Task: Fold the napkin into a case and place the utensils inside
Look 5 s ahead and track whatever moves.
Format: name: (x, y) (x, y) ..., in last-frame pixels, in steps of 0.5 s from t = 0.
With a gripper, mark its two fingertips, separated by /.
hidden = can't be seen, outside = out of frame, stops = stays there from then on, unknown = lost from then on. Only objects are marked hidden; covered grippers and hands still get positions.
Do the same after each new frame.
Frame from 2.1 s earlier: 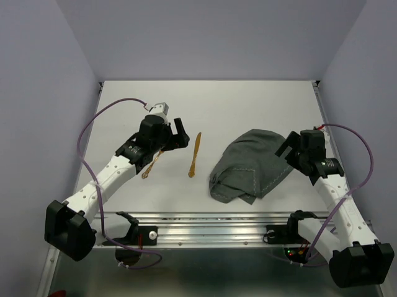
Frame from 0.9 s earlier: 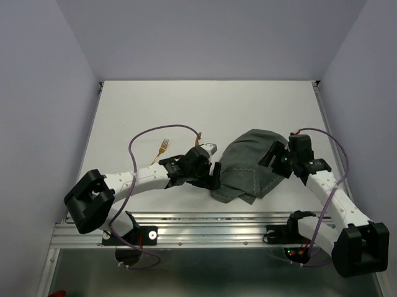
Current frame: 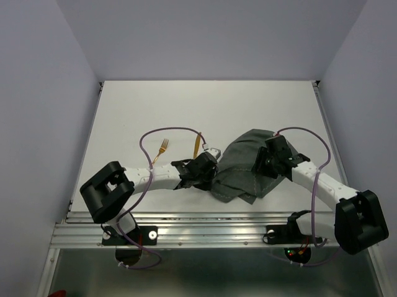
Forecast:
dark grey cloth napkin: (252, 165) (252, 165) (253, 164) (253, 163) (253, 163) (250, 145) (249, 111) (242, 120) (236, 137) stops
robot's left gripper: (211, 186)/(211, 186) (213, 183)/(213, 183) (213, 183)/(213, 183) (214, 181)/(214, 181) (214, 181)/(214, 181) (216, 151)/(216, 151) (218, 64)/(218, 64) (213, 140)/(227, 146) (187, 134)/(196, 134) (176, 151)/(189, 148) (182, 152)/(185, 151)
robot's right gripper: (253, 170)/(263, 173) (253, 168)/(262, 171) (255, 166)/(256, 167) (254, 163)/(257, 164) (256, 164)/(256, 164) (263, 138)/(263, 138) (290, 46)/(290, 46) (285, 125)/(292, 128) (285, 141)/(297, 147) (279, 150)/(291, 157) (278, 151)/(292, 159)

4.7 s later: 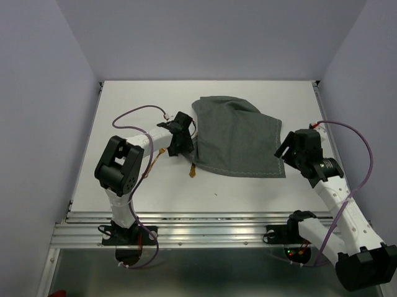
dark grey cloth napkin: (236, 138) (236, 138) (235, 138) (235, 137) (234, 137) (240, 126) (248, 111) (249, 110) (247, 118) (241, 140) (240, 143)
robot's left gripper: (178, 154)/(189, 151) (183, 150)/(183, 150) (181, 140)/(181, 140) (182, 142)/(182, 142) (182, 144)/(182, 144) (181, 138)/(181, 138) (179, 68)/(179, 68) (169, 51)/(169, 51) (148, 68)/(148, 68) (159, 82)/(159, 82) (183, 91)/(183, 91)
robot's right gripper: (278, 150)/(293, 159) (275, 152)/(289, 161) (267, 167)/(282, 180) (269, 172)/(280, 182) (271, 168)/(276, 173) (278, 163)/(278, 163) (312, 81)/(312, 81) (350, 52)/(350, 52) (358, 80)/(358, 80) (332, 107)/(332, 107) (304, 98)/(304, 98)

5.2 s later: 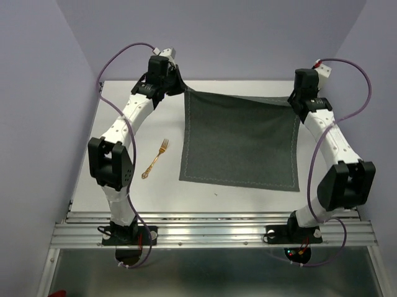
dark grey cloth napkin: (241, 140) (241, 131) (242, 135) (242, 140) (243, 144) stops
robot's left gripper: (186, 87)/(186, 87) (191, 77)/(191, 77) (190, 105)/(190, 105) (195, 133)/(195, 133) (195, 138)/(195, 138) (194, 145)/(194, 145) (195, 147)/(195, 147) (188, 138)/(202, 137) (197, 124)/(201, 123) (195, 125)/(200, 125) (181, 140)/(188, 140)
robot's right gripper: (300, 97)/(300, 97) (291, 91)/(291, 91) (294, 113)/(294, 113) (292, 144)/(292, 144) (294, 147)/(294, 147) (294, 156)/(294, 156) (294, 162)/(294, 162) (295, 142)/(305, 150) (293, 138)/(294, 138) (291, 142)/(292, 143) (285, 146)/(285, 146)

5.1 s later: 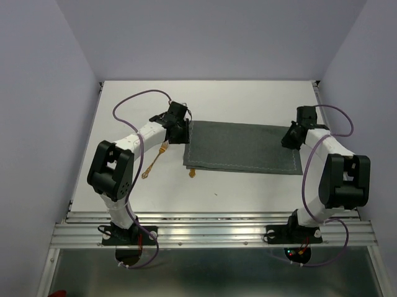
dark grey cloth napkin: (243, 147) (243, 147) (256, 149) stops
gold knife: (195, 155) (195, 155) (196, 155) (196, 155) (196, 155) (196, 155) (196, 155) (197, 154) (192, 151) (186, 148) (185, 148)
robot's left gripper: (181, 142)/(187, 142) (180, 142)/(187, 142) (180, 142)/(188, 142) (189, 152)/(196, 153) (189, 156)/(194, 157) (187, 158)/(193, 158) (189, 160)/(196, 161) (191, 159)/(196, 160) (192, 158)/(193, 158) (178, 150)/(178, 150) (172, 147)/(187, 149)
robot's right gripper: (283, 145)/(283, 145) (282, 156)/(282, 156) (294, 158)/(294, 158) (275, 149)/(276, 149) (265, 153)/(266, 154) (263, 154)/(264, 155) (263, 156)/(264, 157) (264, 156)/(265, 157) (264, 156)/(265, 157) stops

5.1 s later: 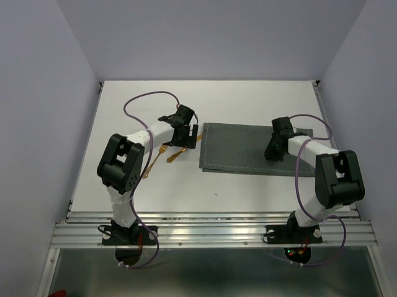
dark grey cloth napkin: (259, 150) (259, 150) (259, 150) (254, 151) (238, 154) (231, 154) (231, 154) (231, 152) (233, 146) stops
gold knife: (185, 148) (184, 147) (175, 143) (170, 142) stops
robot's left gripper: (173, 145)/(190, 148) (181, 147)/(185, 147) (170, 143)/(173, 144) (175, 137)/(183, 137) (192, 150)/(198, 150) (184, 148)/(191, 148) (187, 154)/(194, 155) (189, 155)/(196, 156) (185, 149)/(193, 149) (168, 153)/(173, 152) (171, 157)/(176, 156)
robot's right gripper: (267, 157)/(269, 158) (267, 158)/(269, 159) (267, 158)/(268, 159) (264, 158)/(265, 159) (238, 161)/(239, 162) (255, 150)/(257, 151) (271, 174)/(274, 175) (280, 170)/(282, 172) (282, 157)/(284, 159) (278, 149)/(280, 151) (278, 154)/(280, 155)

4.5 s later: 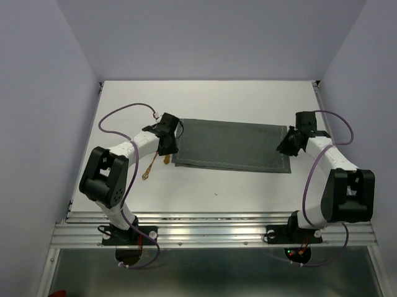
robot's left gripper: (168, 153)/(173, 152) (171, 157)/(176, 156) (174, 155)/(174, 155) (176, 152)/(176, 152) (176, 153)/(176, 153) (172, 147)/(172, 147) stops
robot's right gripper: (278, 149)/(280, 151) (278, 154)/(280, 155) (282, 156)/(285, 157) (292, 165)/(295, 167) (285, 171)/(288, 173) (274, 171)/(277, 174) (278, 168)/(282, 171) (280, 171)/(281, 172) (281, 170)/(282, 170) stops

